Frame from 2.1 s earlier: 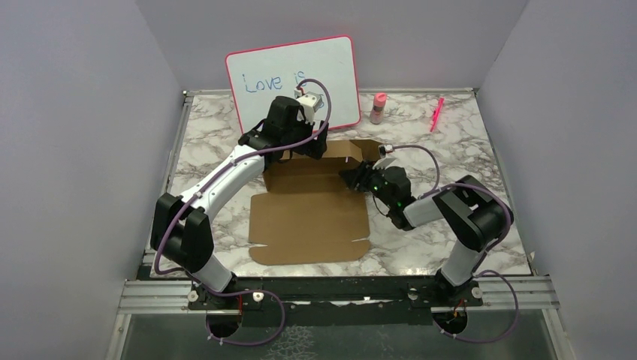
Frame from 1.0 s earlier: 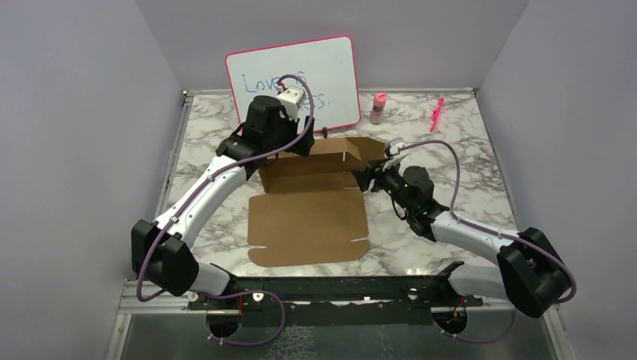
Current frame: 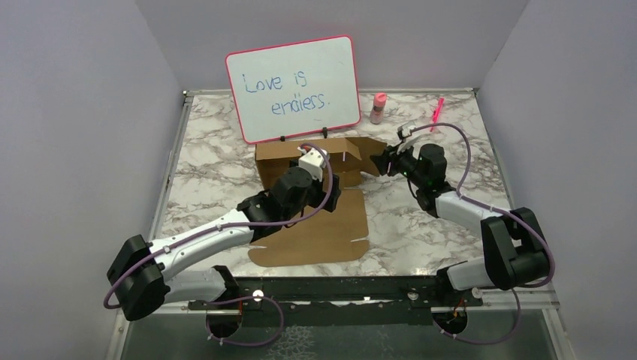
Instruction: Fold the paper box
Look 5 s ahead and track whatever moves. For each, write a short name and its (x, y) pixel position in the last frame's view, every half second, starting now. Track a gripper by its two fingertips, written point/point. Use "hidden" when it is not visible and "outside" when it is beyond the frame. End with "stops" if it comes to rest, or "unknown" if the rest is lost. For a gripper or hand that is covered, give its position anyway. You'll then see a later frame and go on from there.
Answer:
brown cardboard box: (312, 202) (311, 201) (309, 201) (308, 200) (306, 200) (303, 196) (298, 191) (294, 186) (288, 183) stops
robot's left gripper: (314, 178)/(339, 188) (321, 181)/(346, 192) (328, 183)/(352, 194) (336, 176)/(360, 187) (338, 172)/(361, 182) (330, 172)/(351, 178) (323, 169)/(344, 173) (318, 175)/(335, 178) (322, 177)/(336, 178) (314, 181)/(330, 183) (312, 186)/(329, 189)
robot's right gripper: (371, 155)/(381, 150) (374, 154)/(375, 154) (374, 156)/(374, 156) (373, 157)/(374, 157) (373, 157)/(373, 157) (372, 157)/(373, 157) (371, 158)/(372, 158) (365, 167)/(366, 167) (358, 174)/(360, 173) stops

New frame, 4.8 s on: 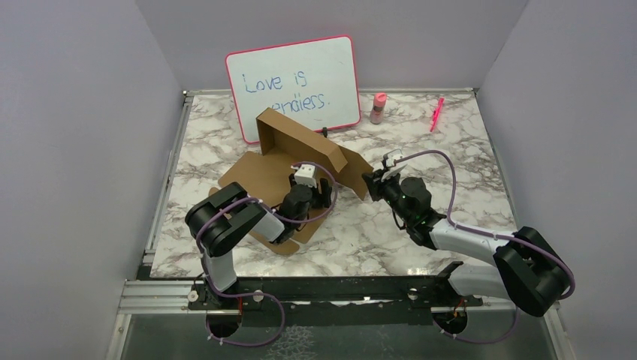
robot's left gripper: (312, 184)/(331, 187) (317, 186)/(329, 187) (322, 185)/(333, 186) (324, 186)/(334, 187) (324, 186)/(334, 187) (316, 189)/(331, 191) (306, 195)/(325, 198) (317, 197)/(337, 204) (317, 196)/(333, 200) (314, 195)/(330, 197) (310, 192)/(326, 194)
robot's right gripper: (364, 173)/(365, 172) (359, 178)/(361, 177) (344, 185)/(348, 183) (334, 188)/(344, 184) (327, 182)/(337, 178) (327, 191)/(338, 186) (326, 191)/(337, 186) (326, 192)/(337, 187) (325, 192)/(336, 187) (325, 189)/(339, 181) (342, 175)/(356, 164)

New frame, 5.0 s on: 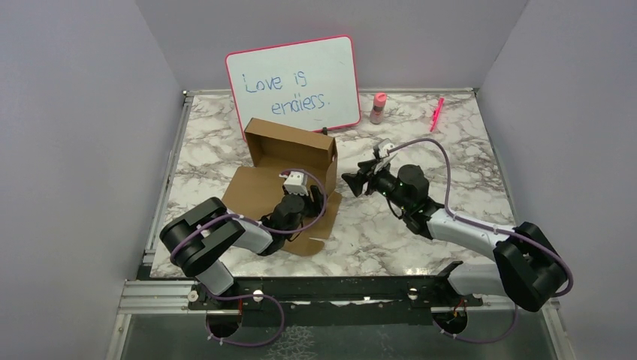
brown cardboard box: (283, 186) (280, 183) (275, 181) (270, 178) (269, 176) (267, 175) (270, 178) (281, 186) (288, 192) stops
robot's left gripper: (310, 192)/(326, 194) (306, 190)/(321, 191) (300, 188)/(316, 188) (276, 156)/(298, 154) (218, 119)/(244, 107) (206, 121)/(230, 111) (224, 120)/(246, 114) (241, 127)/(261, 122) (249, 131)/(270, 128) (251, 132)/(271, 128) (254, 133)/(274, 130)
robot's right gripper: (342, 175)/(356, 164) (326, 175)/(340, 159) (316, 170)/(329, 153) (309, 166)/(321, 149) (304, 162)/(315, 144) (301, 161)/(311, 143) (299, 163)/(308, 145) (307, 168)/(317, 148) (314, 175)/(323, 155) (317, 172)/(324, 151) (317, 166)/(321, 150)

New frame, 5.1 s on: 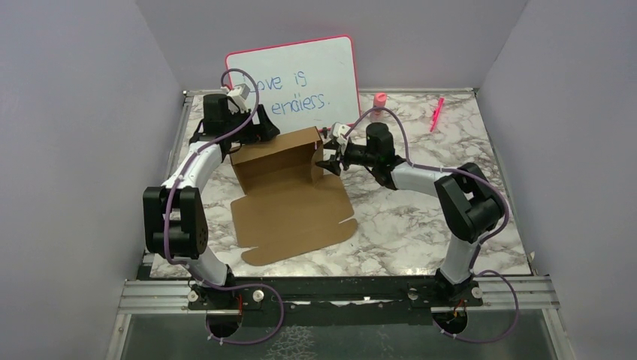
brown cardboard box: (290, 196) (298, 200) (302, 202) (311, 205) (325, 208) (327, 212) (327, 213) (327, 213) (324, 211) (324, 206) (328, 204)
robot's left gripper: (259, 133)/(279, 131) (268, 137)/(287, 136) (280, 141)/(298, 141) (288, 140)/(304, 140) (288, 136)/(307, 135) (306, 133)/(324, 134) (313, 138)/(331, 139) (316, 138)/(332, 140) (318, 138)/(333, 140) (321, 139)/(335, 141) (326, 141)/(338, 143)
robot's right gripper: (316, 164)/(320, 148) (312, 160)/(318, 144) (307, 160)/(314, 145) (313, 150)/(316, 145) (328, 151)/(330, 148) (332, 155)/(335, 153) (332, 155)/(335, 152) (331, 161)/(335, 157) (331, 159)/(336, 156) (337, 154)/(342, 152) (342, 149)/(348, 148)

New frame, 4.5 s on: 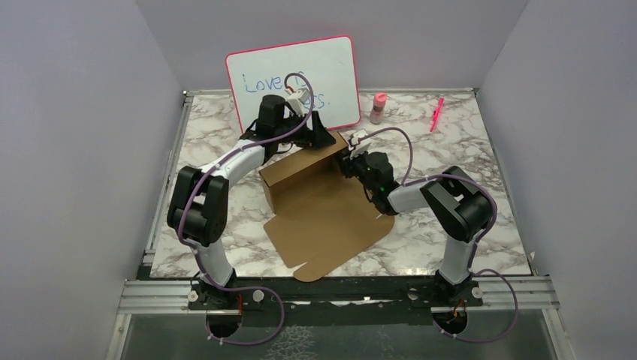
brown cardboard box: (323, 206) (328, 204) (332, 202) (336, 199) (339, 196) stops
robot's right gripper: (337, 154)/(341, 152) (342, 150)/(348, 148) (339, 149)/(349, 146) (339, 145)/(348, 143) (342, 141)/(350, 140) (342, 141)/(351, 141) (341, 141)/(353, 141) (343, 141)/(352, 141) (342, 144)/(359, 144) (346, 156)/(366, 150) (356, 153)/(377, 150)

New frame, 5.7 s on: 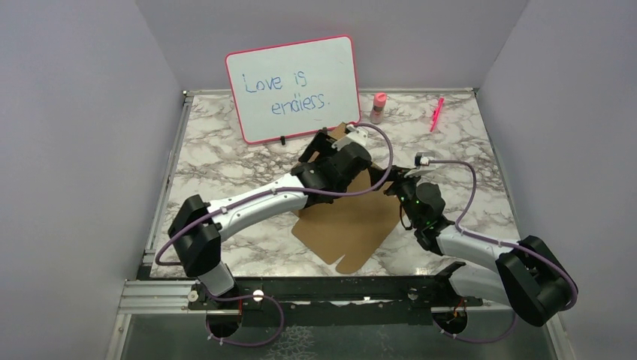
brown cardboard box: (343, 197) (343, 197) (341, 195) (335, 191) (325, 186) (314, 188) (326, 190) (346, 190) (346, 190) (349, 187) (352, 183)
robot's left gripper: (309, 148)/(332, 161) (308, 149)/(323, 161) (309, 151)/(315, 156) (300, 147)/(303, 150) (280, 160)/(284, 161) (283, 198)/(288, 197) (294, 198)/(305, 194) (312, 203)/(326, 198) (290, 186)/(312, 180) (253, 153)/(284, 155) (225, 160)/(258, 161)
robot's right gripper: (371, 166)/(391, 165) (373, 166)/(393, 166) (375, 164)/(395, 164) (378, 161)/(399, 160) (380, 130)/(404, 124) (372, 144)/(397, 138) (365, 148)/(389, 141) (352, 137)/(376, 127) (348, 141)/(370, 131) (359, 140)/(362, 138) (337, 137)/(337, 137)

